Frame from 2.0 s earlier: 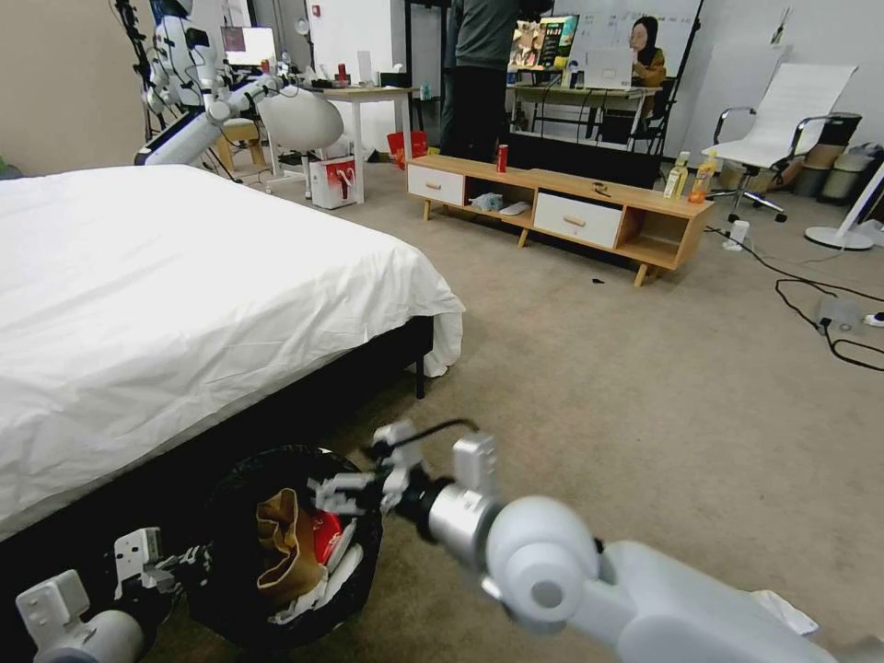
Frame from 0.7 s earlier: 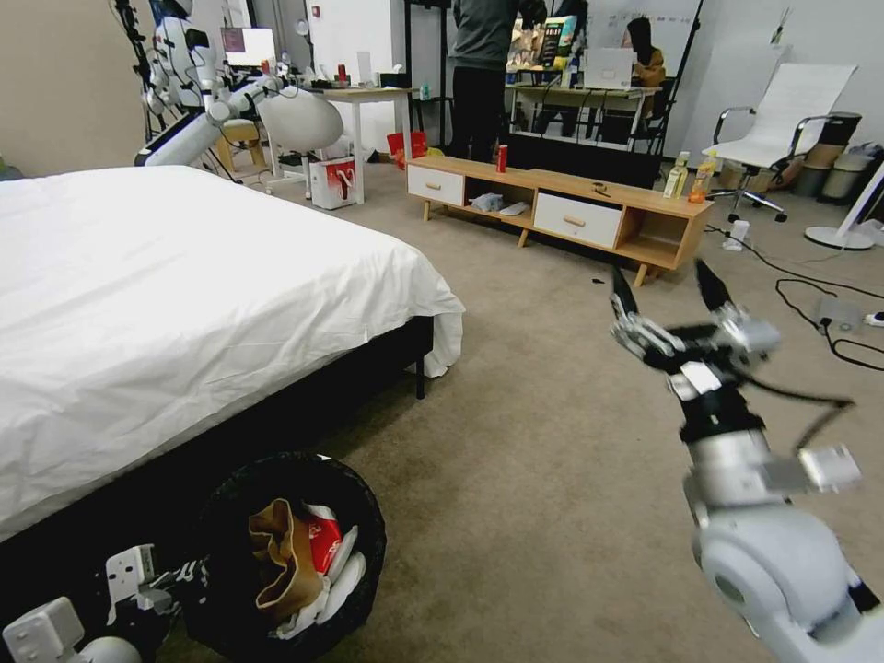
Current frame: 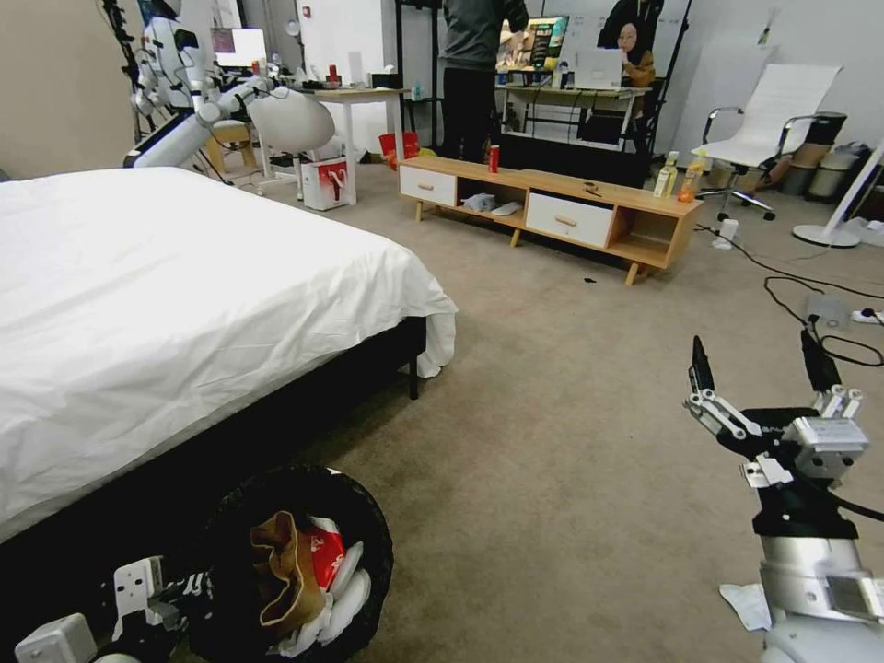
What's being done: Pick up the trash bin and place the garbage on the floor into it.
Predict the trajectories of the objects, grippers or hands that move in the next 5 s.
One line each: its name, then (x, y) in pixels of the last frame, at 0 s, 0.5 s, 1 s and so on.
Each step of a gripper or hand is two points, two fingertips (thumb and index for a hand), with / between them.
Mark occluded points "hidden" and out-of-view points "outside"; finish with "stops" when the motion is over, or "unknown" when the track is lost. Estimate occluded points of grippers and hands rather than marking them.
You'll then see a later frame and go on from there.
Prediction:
crumpled white tissue: (757, 606) (695, 566) (608, 520) (583, 511) (557, 501) (543, 498) (541, 506) (550, 544) (557, 572) stops
human hand with bracelet: outside outside (840, 227)/(842, 235) (792, 216)/(790, 224) (738, 210)/(739, 217) (711, 206)/(712, 213) (708, 208)/(709, 215) (725, 218)/(727, 226) (740, 225)/(743, 234) stops
robot's right gripper: (807, 346)/(701, 350) (814, 381)/(703, 378) (809, 395)/(702, 388) (804, 401)/(699, 393) (801, 405)/(696, 397) (781, 410)/(681, 404) (770, 409)/(673, 404) (768, 411)/(672, 406) (761, 413)/(666, 409) (760, 408)/(665, 407) (664, 449)/(596, 445)

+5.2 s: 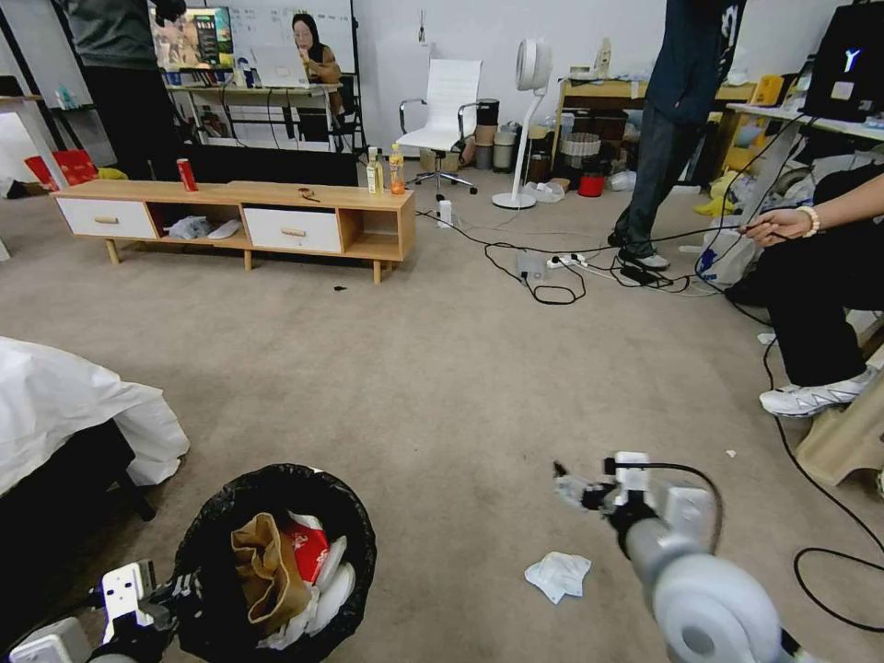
black-lined trash bin: (275, 566) (274, 570) (278, 576) (276, 579) (276, 582) (276, 585) (277, 586) (278, 587) (279, 586) (281, 581) (282, 568)
robot's left gripper: (199, 562)/(201, 561) (198, 568)/(199, 567) (206, 570)/(208, 570) (203, 574)/(205, 573) (204, 576)/(206, 575) (203, 579)/(205, 579) (204, 580)/(206, 579) (206, 581)/(208, 580) (207, 580)/(209, 580) (209, 578)/(211, 577) (209, 559)/(210, 558)
robot's right gripper: (621, 469)/(560, 464) (585, 539)/(530, 532) (597, 560)/(544, 553) (595, 565)/(544, 557) (578, 570)/(529, 562) (569, 570)/(522, 561) (573, 572)/(526, 562) (574, 576)/(531, 567) (562, 572)/(543, 568) (553, 574)/(553, 574) (526, 485)/(525, 485)

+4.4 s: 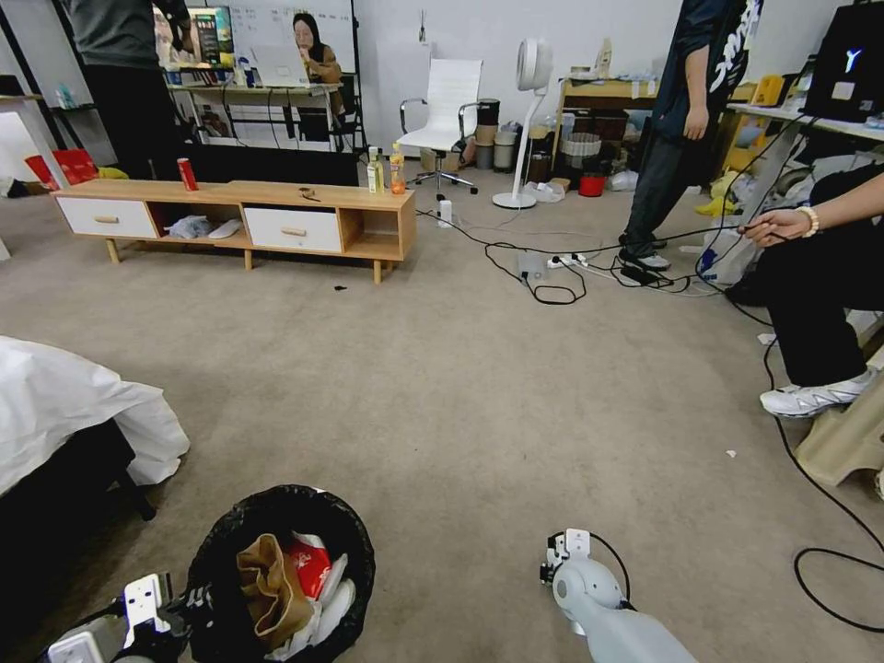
black-lined trash bin: (280, 584) (282, 570) (283, 557) (284, 544) (284, 539) (285, 537) (286, 538) (286, 539) (284, 543) (277, 547) (270, 552)
crumpled white tissue: hidden hidden hidden (316, 404) (268, 473) (282, 502) (303, 522) (310, 544) (312, 554) (305, 557) (298, 560)
robot's left gripper: (209, 579)/(211, 578) (210, 566)/(212, 565) (212, 547)/(214, 546) (215, 538)/(217, 538) (216, 530)/(217, 530) (217, 530)/(219, 529) (218, 531)/(219, 531) (218, 534)/(220, 533) (217, 537)/(219, 536) (205, 543)/(207, 542) (192, 547)/(194, 546)
robot's right gripper: (556, 575)/(553, 574) (546, 524)/(545, 524) (443, 399)/(442, 399) (291, 417)/(290, 417) (259, 492)/(258, 492) (282, 512)/(281, 513) (310, 518)/(290, 528) (327, 503)/(272, 532) (357, 429)/(293, 451) (463, 266)/(406, 266) (637, 205)/(570, 200)

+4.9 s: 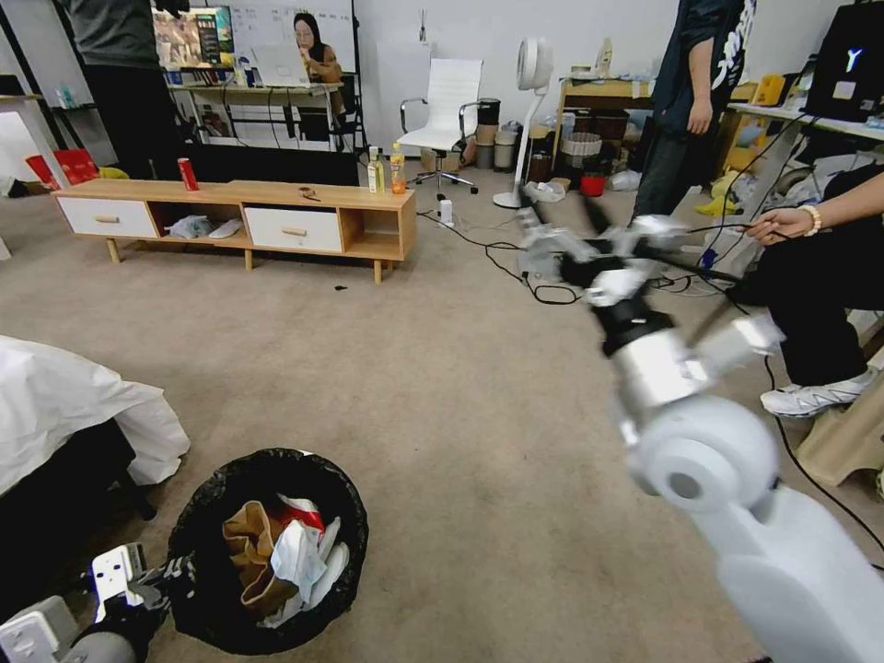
human hand with bracelet: (745, 225)/(747, 233) (745, 225)/(747, 233) (745, 225)/(747, 233) (745, 226)/(747, 235) (745, 227)/(747, 235) (766, 236)/(769, 246) (801, 252)/(804, 264) (836, 265)/(838, 280) outside outside outside
robot's right gripper: (593, 196)/(530, 190) (750, 295)/(660, 297) (750, 397)/(656, 394) (748, 441)/(653, 435) (741, 450)/(650, 443) stops

